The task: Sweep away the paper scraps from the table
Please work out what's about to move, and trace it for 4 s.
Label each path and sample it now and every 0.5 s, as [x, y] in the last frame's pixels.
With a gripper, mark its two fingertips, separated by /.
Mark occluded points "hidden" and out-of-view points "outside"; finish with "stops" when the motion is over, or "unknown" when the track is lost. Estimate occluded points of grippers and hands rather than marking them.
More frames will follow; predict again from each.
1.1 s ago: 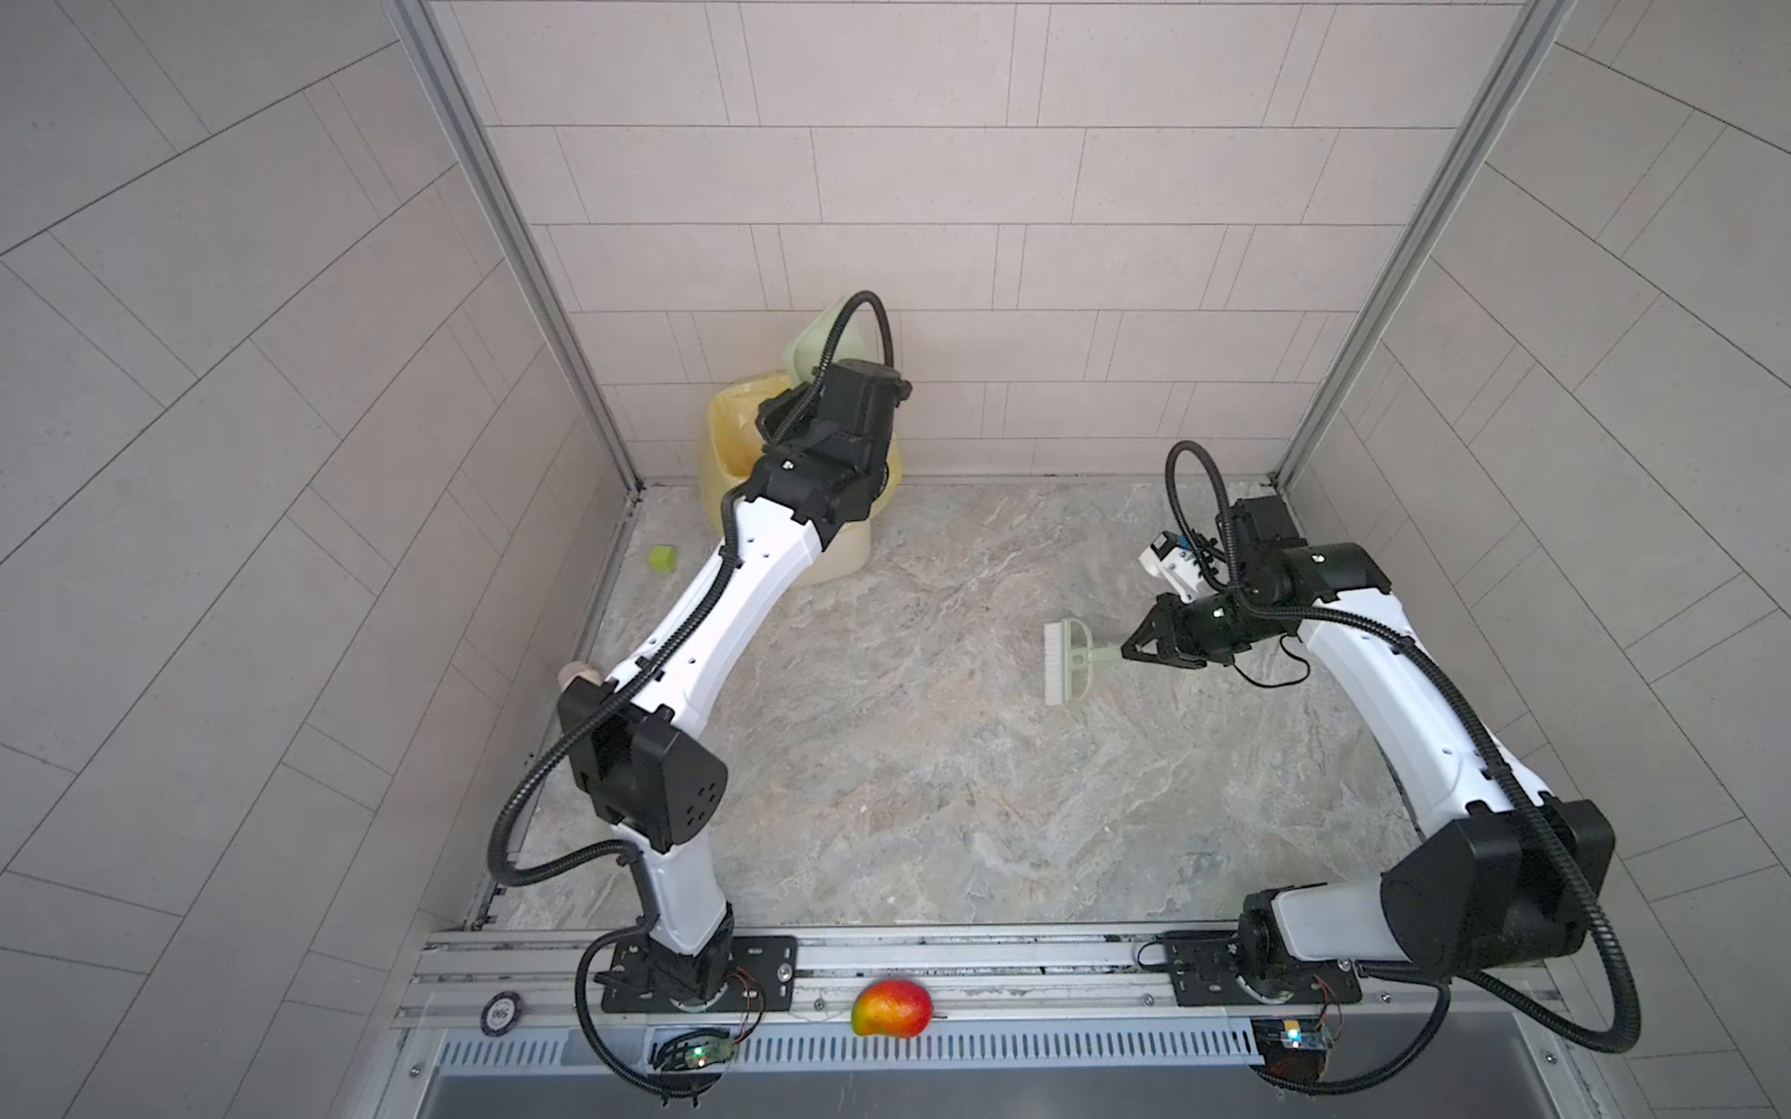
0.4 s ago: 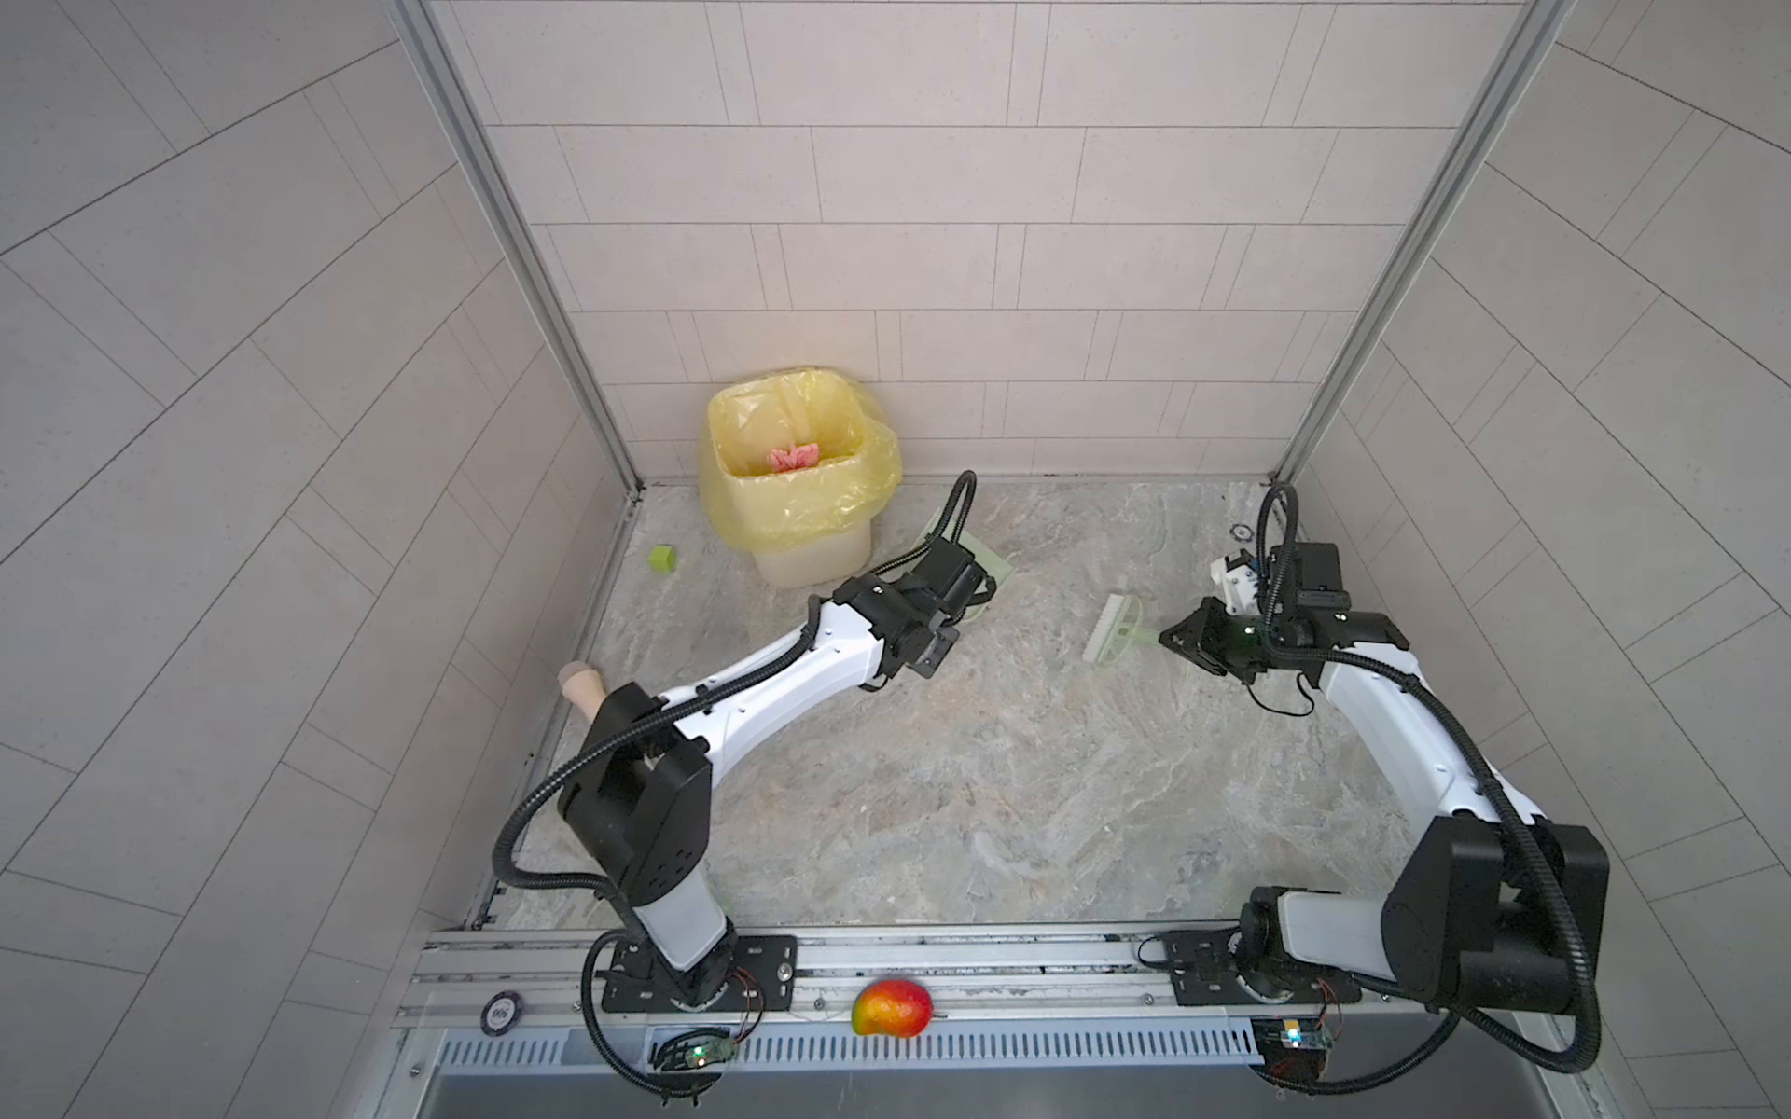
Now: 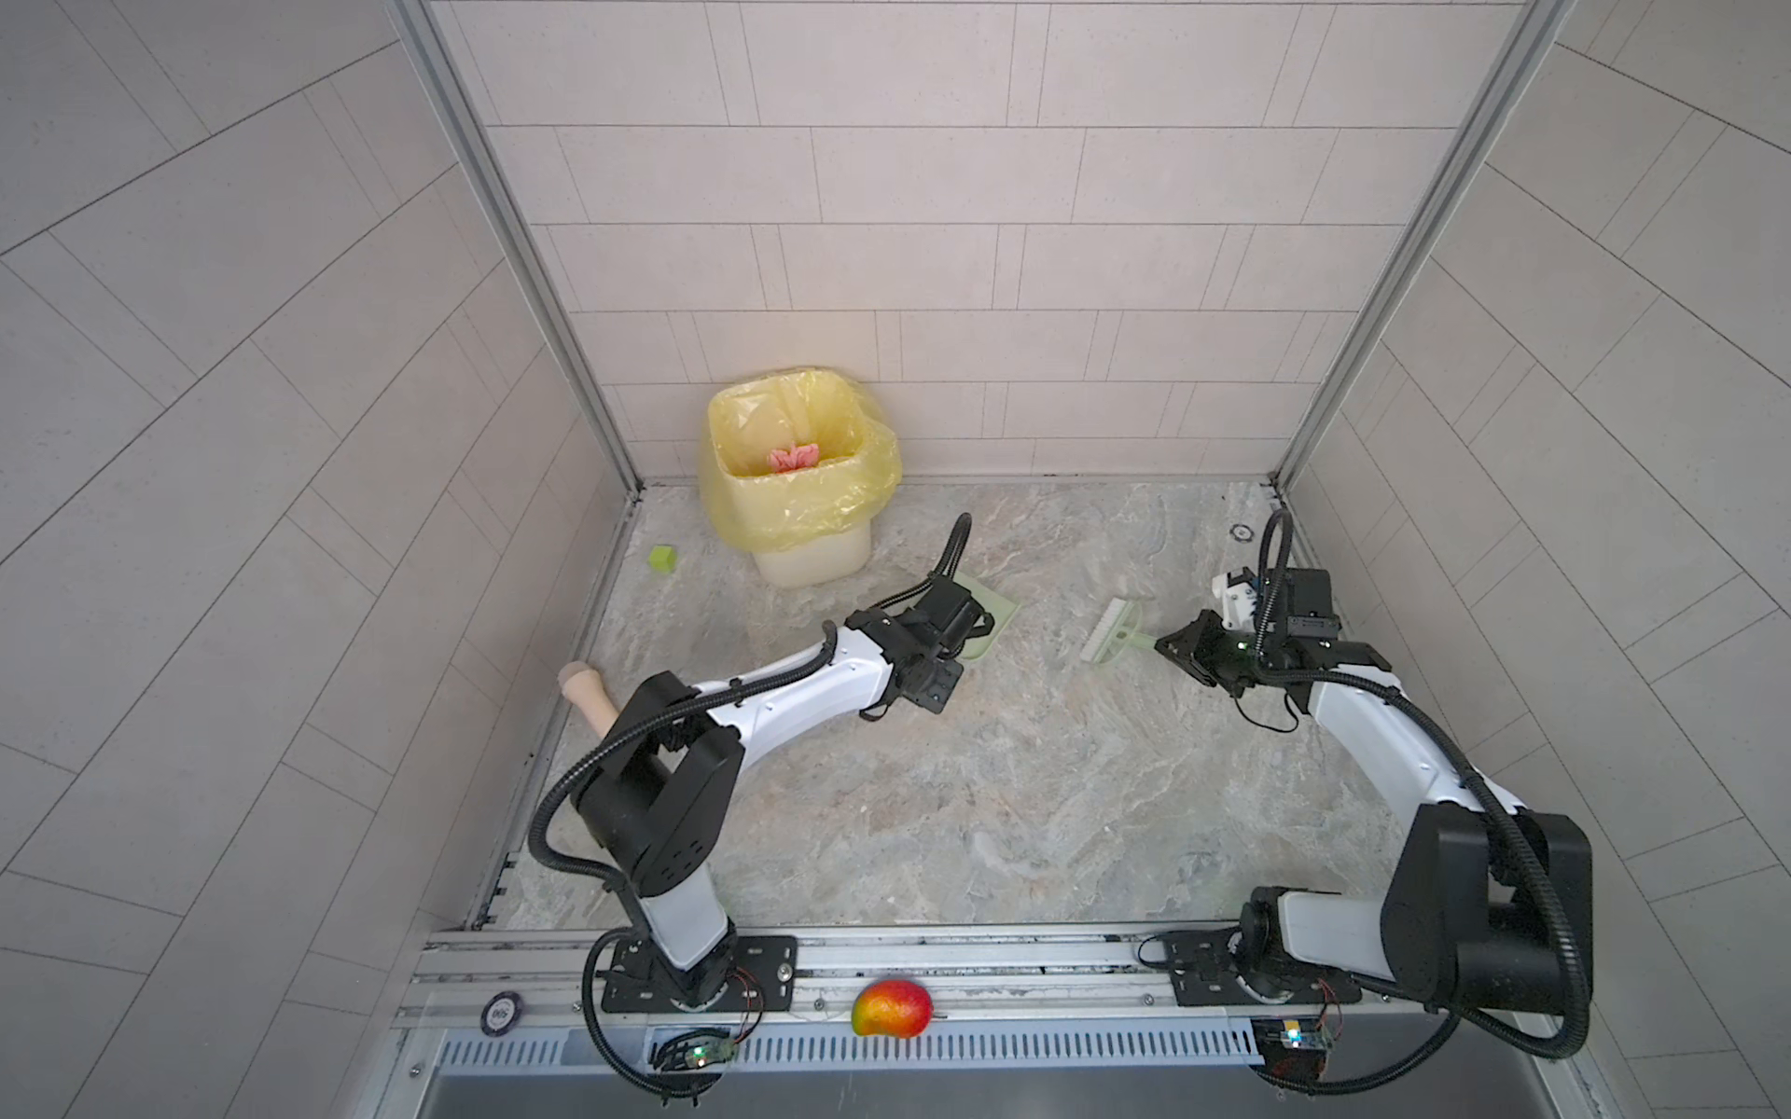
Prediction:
green dustpan: [974, 618] [971, 643] [965, 659] stops
green brush with white bristles: [1125, 632] [1117, 655] [1107, 663] stops
left gripper: [946, 641]/[963, 649] [943, 663]/[960, 671] [937, 681]/[956, 691] [931, 673]/[953, 696] [842, 633]/[878, 650] [728, 616]/[773, 619] stops
right gripper: [1153, 649]/[1159, 638] [1159, 677]/[1164, 666] [1161, 701]/[1170, 688] [1161, 685]/[1169, 668] [1160, 657]/[1164, 629] [1157, 666]/[1160, 632] [1150, 674]/[1153, 641] stops

